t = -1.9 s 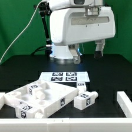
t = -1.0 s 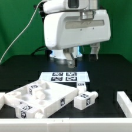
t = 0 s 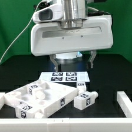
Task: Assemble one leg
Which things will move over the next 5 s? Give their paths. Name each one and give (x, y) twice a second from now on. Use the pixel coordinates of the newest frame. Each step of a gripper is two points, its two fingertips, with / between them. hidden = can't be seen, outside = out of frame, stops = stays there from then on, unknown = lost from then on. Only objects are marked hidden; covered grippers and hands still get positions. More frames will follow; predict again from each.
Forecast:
white tagged table leg: (85, 100) (85, 100) (85, 100) (85, 100) (85, 100) (85, 100) (85, 100) (85, 100) (85, 100) (86, 100) (85, 96)
gripper: (61, 71)/(86, 68) (65, 73)/(89, 72) (70, 72)/(89, 74) (70, 76)/(89, 78) (65, 80)/(84, 83) (64, 83)/(84, 87) (69, 89)/(90, 93) (73, 96)/(93, 100) (74, 99)/(94, 104) (78, 100)/(90, 103) (80, 99)/(88, 101)

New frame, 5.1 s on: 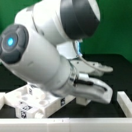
white tagged table leg: (85, 96) (82, 78) (83, 84) (82, 86) (73, 86) (58, 81) (51, 82) (44, 82) (44, 87) (44, 90) (44, 91)
gripper: (79, 93)/(87, 95) (76, 78)/(85, 79) (75, 80)/(86, 80) (77, 81)/(89, 80) (61, 75)/(73, 74) (54, 73)/(66, 72) (42, 70)/(53, 70) (36, 71)/(47, 71) (39, 79)/(50, 79) (40, 81)/(50, 81) (37, 81)/(54, 82)

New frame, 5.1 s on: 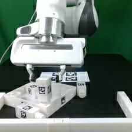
white tagged table leg: (44, 91) (44, 91) (44, 91) (44, 91) (44, 91) (44, 91) (44, 91) (47, 91) (50, 91) (51, 92) (52, 92)
gripper: (34, 81)/(56, 82) (32, 75)/(56, 75) (36, 77)/(59, 76) (35, 76)/(58, 75) (31, 80)/(54, 79) (33, 83)/(52, 83) (38, 83)/(48, 83) (40, 83)/(47, 84) (46, 82)/(48, 84) (45, 82)/(53, 85) (41, 83)/(57, 84)

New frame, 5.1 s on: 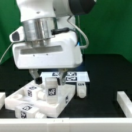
white tagged table leg: (52, 92) (52, 92) (52, 92) (53, 92) (60, 92) (67, 92) (71, 92) stops
white square tabletop: (41, 97) (41, 97) (41, 97) (42, 98) (45, 99) (49, 100) stops
white tagged table leg: (34, 93) (34, 93) (34, 93) (35, 93) (37, 95) (39, 98) stops
white tagged table leg: (29, 113) (29, 113) (29, 113) (29, 113) (30, 115) (31, 117) stops
gripper: (40, 84)/(59, 84) (41, 85)/(65, 84) (44, 86)/(60, 85) (47, 86)/(58, 85) (50, 86)/(60, 86) (62, 85)/(68, 87) (60, 84)/(75, 87) (57, 85)/(79, 86) (56, 87)/(80, 85) (61, 87)/(77, 85) (64, 87)/(74, 85)

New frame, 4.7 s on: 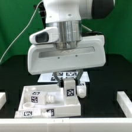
white tagged table leg: (70, 92) (70, 93) (71, 93) (79, 93) (81, 93) (81, 93) (81, 93) (80, 93) (80, 93) (80, 93) (82, 93)
white square tabletop: (49, 101) (50, 101) (52, 101) (57, 101) (59, 101) (59, 101) (59, 101) (58, 101) (58, 101) (59, 101) (62, 101)
white tagged table leg: (39, 98) (39, 98) (41, 98) (46, 99) (47, 99) (47, 99) (47, 99) (47, 99) (47, 99) (48, 99) (50, 98)
white tagged table leg: (81, 89) (81, 89) (81, 89) (83, 89) (84, 89) (84, 89) (84, 89) (84, 89) (84, 89) (85, 89) (87, 89)
gripper: (64, 87)/(74, 85) (64, 86)/(74, 86) (66, 86)/(75, 86) (75, 85)/(81, 87) (71, 84)/(88, 87) (68, 86)/(91, 86) (68, 87)/(92, 84) (72, 87)/(86, 85) (74, 86)/(85, 85) (75, 86)/(85, 86) (78, 85)/(86, 87)

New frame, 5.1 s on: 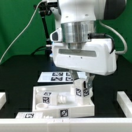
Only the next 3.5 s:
white tagged table leg: (82, 93) (83, 93) (83, 93) (83, 93) (83, 93) (84, 93) (85, 93) (86, 93)
white square tabletop: (62, 101) (62, 101) (62, 101) (62, 101) (62, 101) (62, 101) (64, 101) (71, 98)
white tagged table leg: (51, 98) (51, 98) (51, 98) (51, 98) (51, 98) (51, 98) (52, 99) (64, 93)
white tagged table leg: (87, 89) (87, 89) (87, 89) (87, 89) (87, 89) (87, 89) (88, 89) (106, 89)
gripper: (79, 85)/(87, 87) (74, 84)/(92, 88) (73, 86)/(97, 86) (74, 87)/(97, 85) (75, 88)/(93, 84) (79, 87)/(89, 85) (80, 86)/(90, 86) (82, 86)/(92, 86)

